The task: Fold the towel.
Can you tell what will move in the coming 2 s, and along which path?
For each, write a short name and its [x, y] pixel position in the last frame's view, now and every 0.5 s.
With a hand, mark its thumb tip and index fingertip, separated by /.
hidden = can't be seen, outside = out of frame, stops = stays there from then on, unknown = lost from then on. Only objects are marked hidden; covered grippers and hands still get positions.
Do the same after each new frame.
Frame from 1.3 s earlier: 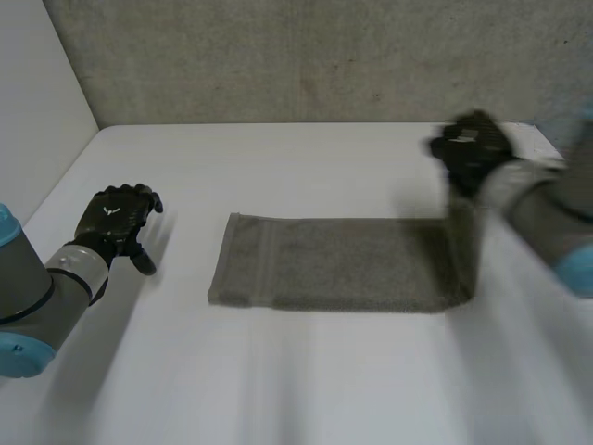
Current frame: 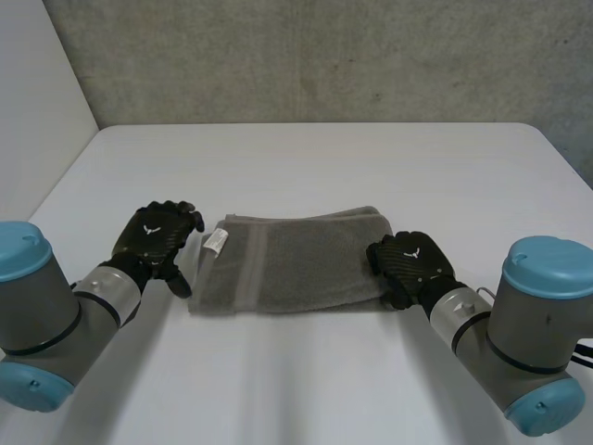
gray towel: [293, 263] [311, 280] [324, 294] [318, 299] [318, 299]
left black-gloved robot hand: [186, 294]/[200, 229] [193, 261]/[204, 192] [206, 232]/[214, 159] [245, 240]/[251, 169] [291, 320]/[304, 251]
right black-gloved robot hand: [385, 297]/[373, 264] [359, 283]/[344, 258] [325, 277]/[307, 257] [292, 304]/[272, 267] [365, 327]/[339, 250]

